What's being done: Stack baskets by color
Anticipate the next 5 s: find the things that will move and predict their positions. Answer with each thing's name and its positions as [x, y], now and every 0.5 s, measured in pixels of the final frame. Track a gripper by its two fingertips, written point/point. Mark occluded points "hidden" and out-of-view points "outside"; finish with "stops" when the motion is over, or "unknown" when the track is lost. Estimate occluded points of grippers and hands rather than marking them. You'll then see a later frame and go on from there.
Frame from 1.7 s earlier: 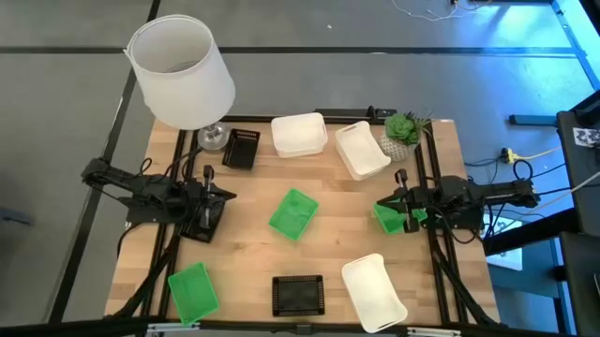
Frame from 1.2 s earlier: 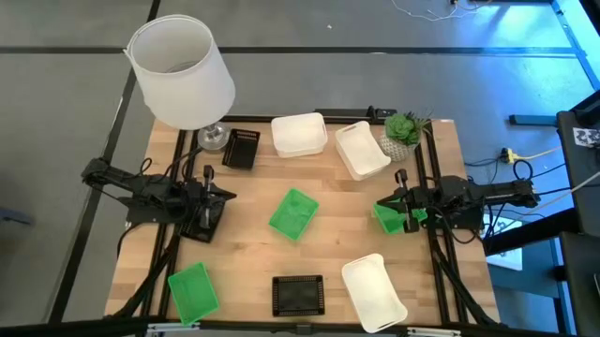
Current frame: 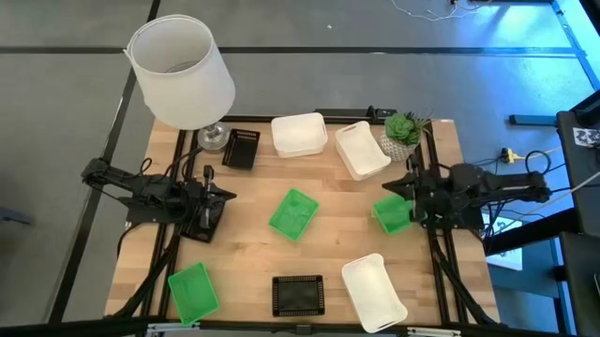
green plastic basket: [294, 214] [294, 214] [294, 214] [294, 214] [294, 214] [294, 214] [302, 207] [311, 198] [320, 188] [360, 196] [389, 204]
robot's left gripper: [237, 196]/[237, 196] [236, 189]/[236, 189] [230, 183]/[230, 183] [233, 184]/[233, 184] [233, 184]/[233, 184] [233, 184]/[233, 184] [233, 184]/[233, 184] [233, 184]/[233, 184] [239, 182]/[239, 182] [252, 184]/[252, 184] [255, 181]/[255, 181]
robot's right gripper: [381, 186]/[381, 186] [360, 174]/[360, 174] [349, 184]/[350, 182] [326, 191]/[331, 182] [304, 195]/[309, 187] [304, 200]/[309, 193] [308, 200]/[309, 199] [326, 186]/[326, 186] [339, 169]/[339, 169] [395, 186]/[395, 186] [418, 199]/[418, 199]

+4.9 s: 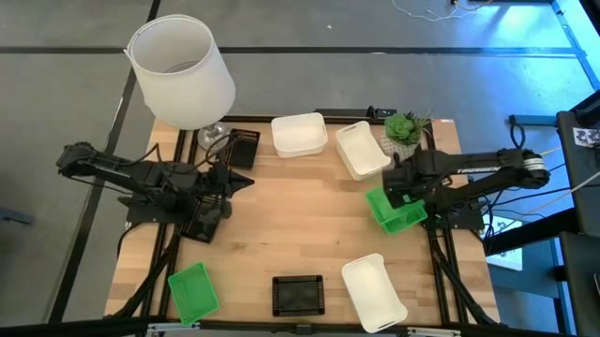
green plastic basket: [392, 202] [380, 212] [376, 213] [375, 215] [372, 217] stops
green plastic basket: [400, 212] [382, 213] [378, 216] [375, 217] [372, 219] stops
robot's left gripper: [255, 182]/[255, 182] [255, 181]/[255, 181] [255, 181]/[255, 181] [255, 181]/[255, 181] [255, 181]/[255, 181] [255, 181]/[255, 181] [255, 183]/[255, 183] [228, 197]/[228, 197] [206, 215]/[206, 217] [202, 220]/[203, 227] [204, 243]/[203, 251]
robot's right gripper: [417, 196]/[417, 196] [398, 205]/[398, 205] [394, 204]/[395, 204] [390, 205]/[394, 203] [391, 213]/[395, 211] [385, 199]/[389, 198] [368, 195]/[371, 193] [361, 194]/[364, 192] stops

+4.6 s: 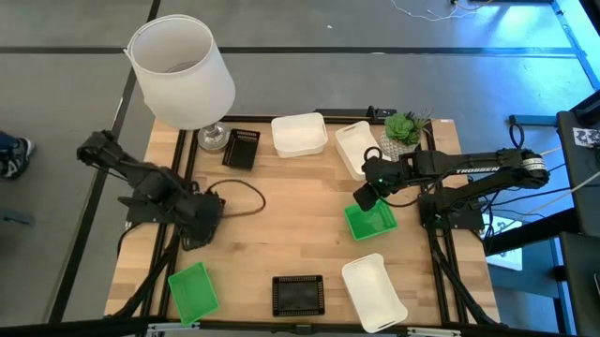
green plastic basket: [193, 293] [193, 293] [193, 293] [194, 293] [195, 291] [197, 290] [197, 291] [198, 291] [199, 291] [220, 277] [266, 249]
robot's left gripper: [203, 222]/[203, 229] [205, 250]/[203, 258] [212, 273]/[209, 279] [208, 280]/[204, 286] [211, 285]/[207, 291] [212, 276]/[208, 282] [213, 273]/[209, 279] [214, 273]/[210, 278] [211, 274]/[209, 277] [220, 258]/[220, 258] [256, 231]/[256, 231]
robot's right gripper: [360, 195]/[363, 192] [360, 195]/[363, 192] [360, 195]/[363, 192] [360, 195]/[363, 192] [360, 196]/[363, 193] [360, 196]/[363, 193] [360, 196]/[363, 193] [360, 196]/[363, 194] [360, 196]/[363, 194] [359, 201]/[361, 198] [361, 209]/[362, 205]

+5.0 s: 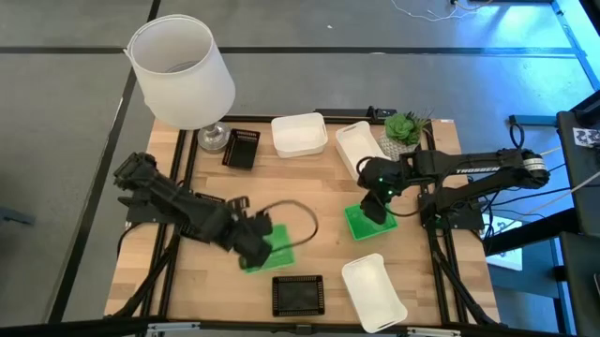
green plastic basket: [370, 219] [370, 219] [370, 219] [362, 222] [348, 226] [345, 226] [345, 226] [345, 226] [345, 226] [340, 228] [329, 232]
green plastic basket: [370, 220] [370, 220] [370, 220] [362, 223] [348, 227] [345, 227] [345, 227] [345, 227] [345, 227] [340, 229] [329, 233]
green plastic basket: [266, 249] [309, 214] [315, 205] [318, 199] [321, 198] [330, 203] [339, 214] [343, 218] [342, 218] [337, 222] [329, 231]
robot's left gripper: [256, 231]/[256, 231] [297, 200]/[297, 200] [304, 186]/[304, 186] [304, 185]/[304, 185] [304, 188]/[304, 188] [314, 194]/[314, 194] [333, 207]/[333, 207] [331, 210]/[331, 210] [331, 209]/[331, 209] [329, 216]/[329, 216] [314, 224]/[314, 224]
robot's right gripper: [361, 209]/[362, 205] [391, 204]/[392, 201] [407, 200]/[410, 198] [392, 212]/[395, 210] [363, 205]/[365, 203] [369, 170]/[370, 166] [375, 162]/[376, 158] stops

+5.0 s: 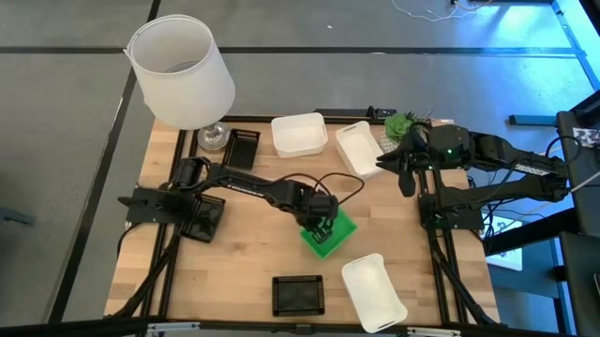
robot's left gripper: [314, 224]/[314, 224] [313, 223]/[316, 226] [319, 218]/[322, 222] [298, 211]/[301, 215] [252, 216]/[257, 219] [234, 223]/[239, 225] [214, 217]/[219, 219] [209, 214]/[214, 216] stops
robot's right gripper: [376, 165]/[377, 160] [376, 165]/[377, 160] [376, 165]/[377, 160] [376, 167]/[377, 162] [376, 173]/[377, 168] [377, 179]/[377, 174] [377, 178]/[377, 174] [374, 173]/[374, 169] [374, 171]/[374, 166] stops

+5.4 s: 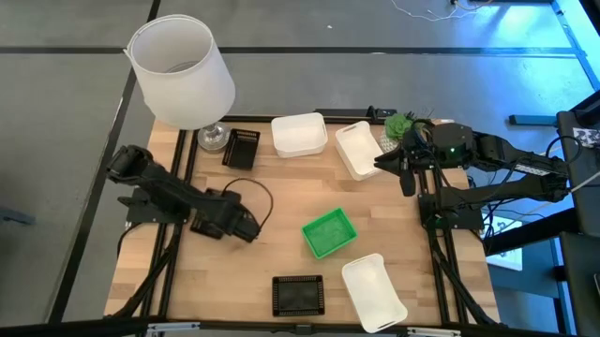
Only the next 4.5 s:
black plastic basket: [213, 213] [234, 169] [240, 149] [242, 148] [244, 160] hidden hidden hidden hidden [244, 170]
black plastic basket: [241, 149] [241, 149] [241, 149] [242, 150] [243, 162] hidden hidden hidden hidden [244, 171]
robot's left gripper: [225, 216]/[225, 216] [249, 169]/[249, 169] [255, 146]/[255, 146] [258, 150]/[258, 150] [258, 162]/[258, 162] [256, 174]/[257, 175] [256, 172]/[260, 173] [271, 171]/[275, 174] [250, 211]/[252, 216] [235, 230]/[236, 236]
robot's right gripper: [374, 165]/[374, 161] [374, 165]/[374, 161] [374, 164]/[374, 160] [374, 164]/[374, 159] [374, 164]/[375, 159] [374, 164]/[375, 159] [374, 167]/[374, 162] [377, 169]/[376, 165] [358, 213]/[358, 213] [336, 248]/[336, 246]

